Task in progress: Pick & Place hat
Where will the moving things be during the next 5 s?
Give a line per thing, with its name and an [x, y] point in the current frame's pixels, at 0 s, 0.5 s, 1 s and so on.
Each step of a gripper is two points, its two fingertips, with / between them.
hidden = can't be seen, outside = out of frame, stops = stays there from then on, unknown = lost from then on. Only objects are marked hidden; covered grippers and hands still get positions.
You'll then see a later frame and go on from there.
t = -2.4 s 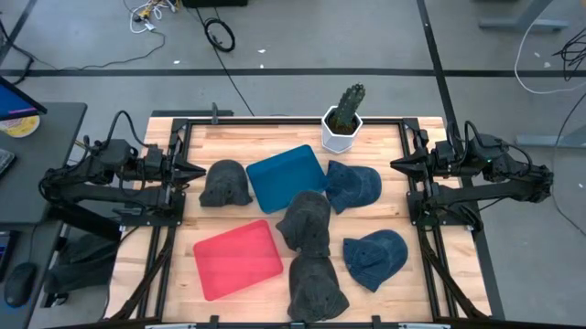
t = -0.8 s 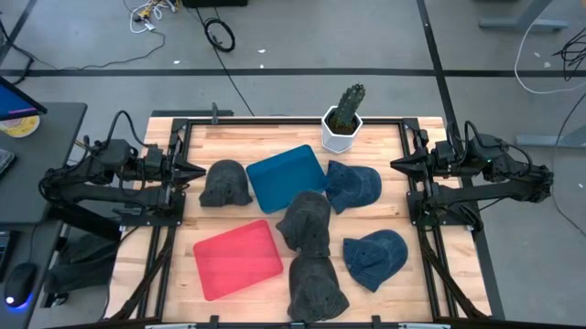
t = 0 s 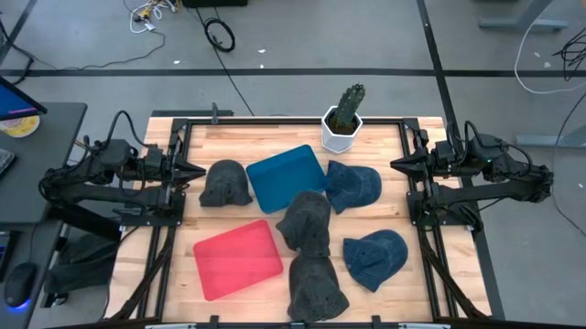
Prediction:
robot's right gripper: [390, 166]/[389, 164] [390, 166]/[389, 164] [390, 166]/[389, 163] [384, 166]/[384, 163] [361, 181]/[360, 178] [344, 189]/[343, 187] [339, 193]/[338, 191] [335, 207]/[335, 205] [329, 223]/[329, 220] [318, 223]/[319, 209] [311, 224]/[313, 209]

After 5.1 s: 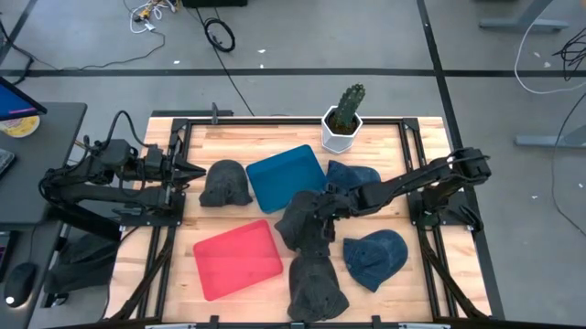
dark gray baseball cap: [305, 223] [307, 222] [299, 214] [293, 197] [288, 180] stops
robot's right gripper: [312, 223]/[313, 209] [315, 217]/[315, 217] [308, 206]/[308, 206] [301, 177]/[301, 177] [300, 168]/[300, 168] [298, 169]/[298, 169] [298, 165]/[300, 163] [290, 169]/[294, 165] [289, 211]/[290, 205] [310, 272]/[304, 263] [322, 305]/[315, 293]

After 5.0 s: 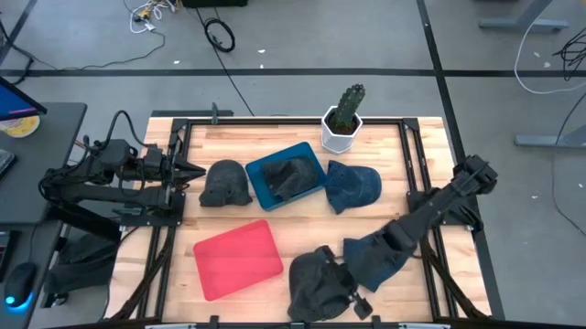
dark gray baseball cap: [316, 289] [316, 289] [316, 289] [316, 289] [316, 289] [312, 281] [306, 267] [299, 254] [294, 234] [289, 211] [285, 187]
robot's right gripper: [322, 305]/[315, 293] [319, 300]/[314, 288] [316, 296]/[312, 285] [318, 302]/[310, 277] [319, 292]/[315, 272] [317, 283]/[317, 282] [315, 279]/[315, 279] [309, 251]/[309, 250] [290, 208]/[290, 208] [292, 166]/[292, 166] [292, 166]/[292, 166]

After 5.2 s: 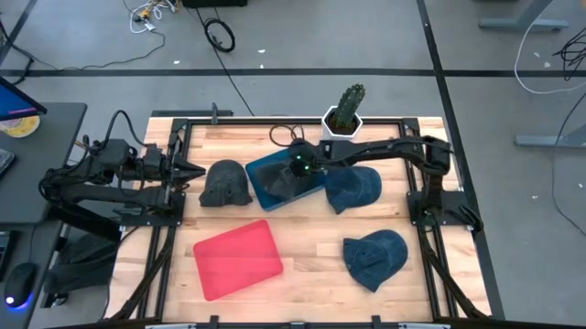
robot's right gripper: [290, 170]/[290, 170] [289, 175]/[289, 175] [286, 174]/[288, 172] [274, 177]/[279, 170] [256, 187]/[257, 168] [241, 182]/[244, 160] [266, 184]/[266, 175] [309, 178]/[309, 176] [352, 178]/[352, 177] [384, 176]/[384, 176] [379, 181]/[379, 181]

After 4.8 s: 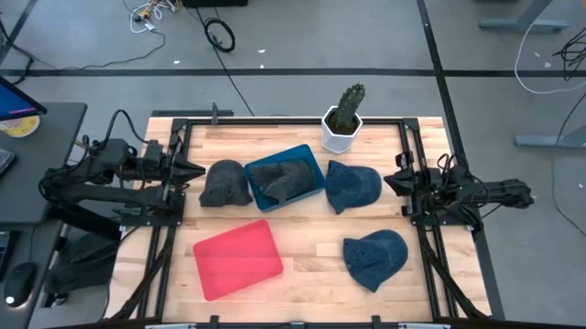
robot's left gripper: [205, 170]/[204, 172] [205, 170]/[204, 172] [205, 170]/[204, 172] [205, 170]/[204, 172] [192, 156]/[192, 158] [232, 158]/[232, 160] [241, 160]/[241, 162] [218, 183]/[219, 185] [225, 184]/[230, 198] [217, 190]/[221, 203] [217, 181]/[222, 193]
robot's right gripper: [384, 179]/[384, 178] [366, 183]/[366, 182] stops

